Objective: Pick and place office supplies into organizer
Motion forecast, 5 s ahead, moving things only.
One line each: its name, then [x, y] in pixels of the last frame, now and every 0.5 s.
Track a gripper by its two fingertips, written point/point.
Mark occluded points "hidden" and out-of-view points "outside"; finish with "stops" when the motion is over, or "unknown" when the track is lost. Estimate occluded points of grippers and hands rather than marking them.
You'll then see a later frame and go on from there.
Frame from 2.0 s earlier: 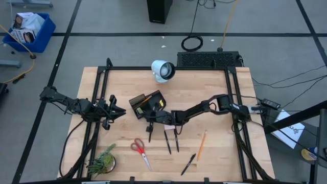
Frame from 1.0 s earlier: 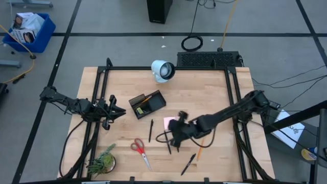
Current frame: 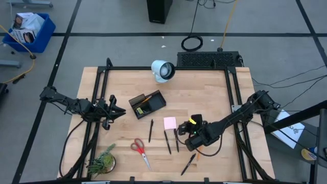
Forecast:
robot's right gripper: [184, 123]/[184, 123] [200, 128]/[200, 128] [202, 131]/[202, 131] [203, 134]/[203, 134] [205, 132]/[205, 132] [206, 131]/[209, 133] [204, 131]/[207, 133] [204, 131]/[206, 132] [204, 131]/[205, 132] [203, 130]/[204, 130] [201, 129]/[202, 129]

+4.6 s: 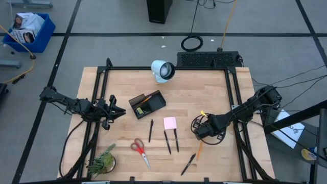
robot's right gripper: [203, 130]/[204, 130] [201, 129]/[202, 129] [201, 128]/[201, 128] [201, 128]/[201, 128] [199, 126]/[199, 126] [199, 127]/[199, 127] [199, 127]/[199, 128] [197, 130]/[197, 131] [193, 130]/[194, 130] [195, 129]/[198, 129] [194, 129]/[199, 130]

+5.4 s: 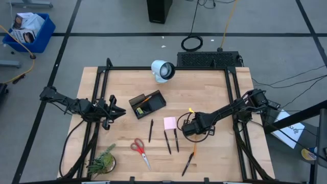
orange pencil: [196, 143] [195, 142] [194, 142] [193, 141] [190, 141] stops
robot's right gripper: [194, 128]/[198, 129] [194, 128]/[198, 129] [195, 128]/[195, 129] [194, 128]/[194, 128] [190, 127]/[190, 127] [184, 125]/[184, 125] [180, 131]/[180, 131] [187, 134]/[187, 134] [189, 137]/[189, 137] [184, 138]/[185, 137] [182, 136]/[188, 134]

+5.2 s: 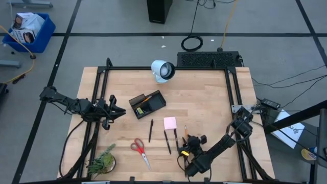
orange pencil: [188, 141] [188, 140] [187, 139] [186, 136] [183, 136] [179, 134] [164, 145] [160, 129] [157, 117] [154, 114] [153, 112]
robot's left gripper: [126, 111]/[126, 113] [126, 111]/[126, 113] [126, 111]/[126, 113] [126, 111]/[126, 113] [126, 111]/[126, 113] [126, 111]/[126, 113] [126, 111]/[126, 113] [126, 111]/[126, 113] [126, 108]/[125, 110] [124, 103]/[124, 105] [127, 104]/[126, 106]
robot's right gripper: [183, 138]/[187, 135] [185, 137]/[187, 136] [184, 135]/[185, 134] [183, 132]/[183, 132] [179, 132]/[179, 132] [175, 132]/[176, 131] [159, 142]/[160, 141] [150, 127]/[150, 126] [154, 113]/[154, 112] [152, 110]/[152, 110] [150, 110]/[150, 109]

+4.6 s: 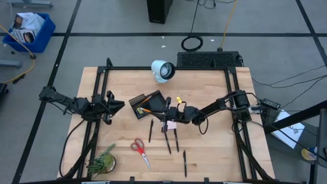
orange pencil: [154, 113] [153, 111] [149, 110] [147, 106] [147, 106] [146, 107] [145, 106] [140, 99] [138, 97] [138, 99] [139, 101]
robot's left gripper: [125, 103]/[125, 105] [128, 104]/[127, 108] [134, 102]/[133, 108] [142, 100]/[141, 106] [146, 102]/[146, 106] [146, 104]/[146, 105] [144, 105]/[144, 106] [137, 98]/[137, 99] [131, 90]/[132, 91] [133, 96]/[134, 97] [133, 95]/[136, 99]
robot's right gripper: [150, 111]/[150, 111] [150, 110]/[150, 109] [146, 108]/[147, 107] [146, 104]/[146, 103] [146, 105]/[146, 105] [146, 106]/[146, 105] [147, 113]/[148, 109] [163, 117]/[165, 112] [169, 119]/[170, 114] stops

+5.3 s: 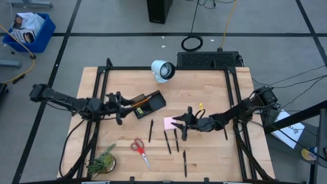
black pen: [185, 164] [185, 164] [185, 164] [185, 164] [186, 163] [188, 163] [190, 162] hidden [197, 155] stops
robot's right gripper: [171, 123]/[172, 119] [171, 136]/[170, 132] [175, 128]/[177, 124] [178, 149]/[180, 145] [186, 162]/[188, 160] [183, 159]/[184, 158] [188, 157]/[190, 156] [195, 145]/[197, 144] [201, 156]/[201, 154] [201, 155]/[199, 152] [200, 154]/[198, 151]

